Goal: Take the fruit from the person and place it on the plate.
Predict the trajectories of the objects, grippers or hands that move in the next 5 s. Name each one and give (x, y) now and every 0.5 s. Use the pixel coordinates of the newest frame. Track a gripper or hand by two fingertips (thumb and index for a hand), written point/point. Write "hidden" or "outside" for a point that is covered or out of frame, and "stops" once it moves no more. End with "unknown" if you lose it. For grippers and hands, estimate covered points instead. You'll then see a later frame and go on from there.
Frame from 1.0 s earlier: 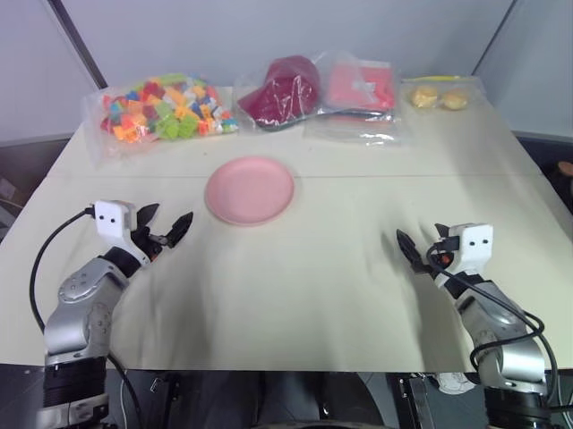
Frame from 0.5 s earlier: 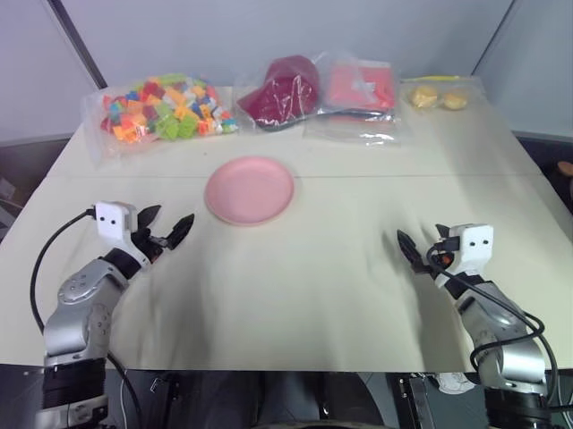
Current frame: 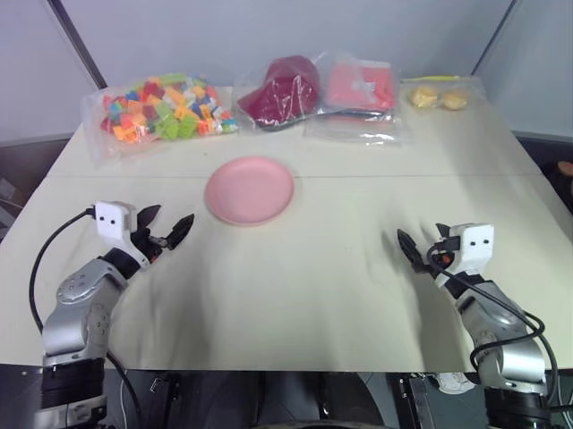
orange fruit: hidden hidden hidden (209, 139) (207, 138) (205, 136) (203, 138) (206, 142) (243, 175) (251, 174) (244, 185)
left gripper: (161, 205)/(194, 214) (162, 206)/(195, 215) (162, 207)/(195, 216) (161, 207)/(193, 216) (164, 180)/(197, 194) (166, 153)/(202, 172) (175, 138)/(209, 157) (185, 135)/(218, 152) (231, 164)/(255, 183) (243, 152)/(267, 170) (239, 144)/(267, 163)
right gripper: (397, 229)/(436, 223) (398, 227)/(437, 222) (398, 224)/(436, 215) (392, 215)/(429, 200) (372, 221)/(404, 198) (353, 226)/(380, 196) (344, 229)/(371, 198) (346, 233)/(373, 202) (344, 234)/(372, 203) stops
person's hand: outside outside outside (204, 126)/(191, 120) (202, 124)/(188, 119) (200, 122)/(185, 118) (199, 121)/(193, 123) (205, 117)/(219, 137) (363, 134)/(369, 148) outside outside

